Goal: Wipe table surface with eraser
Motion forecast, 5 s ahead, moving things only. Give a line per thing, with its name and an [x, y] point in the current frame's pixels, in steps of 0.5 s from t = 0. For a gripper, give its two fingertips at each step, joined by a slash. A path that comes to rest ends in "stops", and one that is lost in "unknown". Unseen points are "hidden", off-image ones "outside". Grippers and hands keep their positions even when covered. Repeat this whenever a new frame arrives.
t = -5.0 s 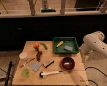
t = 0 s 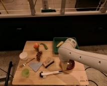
robot's right gripper: [64, 69]/[60, 56] [62, 70]/[58, 57] [61, 70]/[57, 57] [58, 70]/[55, 57] [56, 70]/[53, 57] [56, 69]/[53, 57] [55, 68]/[53, 57] [55, 68]/[53, 57] [55, 68]/[52, 57] [52, 68]/[48, 58] [52, 68]/[47, 58]

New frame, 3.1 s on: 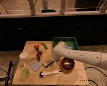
beige and black eraser: [48, 63] [48, 63] [48, 63] [48, 63] [48, 63] [48, 63] [49, 64] [49, 64] [49, 64] [51, 63] [52, 62]
robot's right gripper: [55, 68]/[53, 57] [55, 68]/[53, 57] [55, 68]/[52, 57] [52, 68]/[48, 58] [52, 68]/[46, 58] [51, 68]/[46, 59] [50, 67]/[47, 61] [49, 64]/[48, 64] [49, 64]/[48, 64] [51, 63]/[51, 63] [52, 62]/[52, 61]

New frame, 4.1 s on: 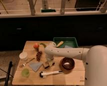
beige and black eraser: [49, 64] [52, 63] [53, 62] [52, 63] [51, 64] [49, 65] [52, 63] [50, 60] [45, 64] [47, 62] [49, 61]
robot's right gripper: [49, 64]/[48, 63] [52, 63]/[51, 62] [53, 62]/[52, 61] [52, 60]/[51, 59] [47, 61]/[47, 61] [49, 65]/[49, 65] [53, 62]/[53, 61] [49, 59]/[49, 59] [45, 63]/[44, 63] [50, 65]/[50, 65] [53, 61]/[52, 60]

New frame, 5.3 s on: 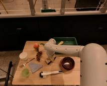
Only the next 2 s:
beige and black eraser: [50, 60] [48, 62] [51, 64] [53, 60] [47, 60]
robot's right gripper: [50, 59]/[49, 59] [46, 63]/[45, 62] [51, 64]/[50, 64] [52, 60]/[52, 59] [47, 60]/[46, 60]

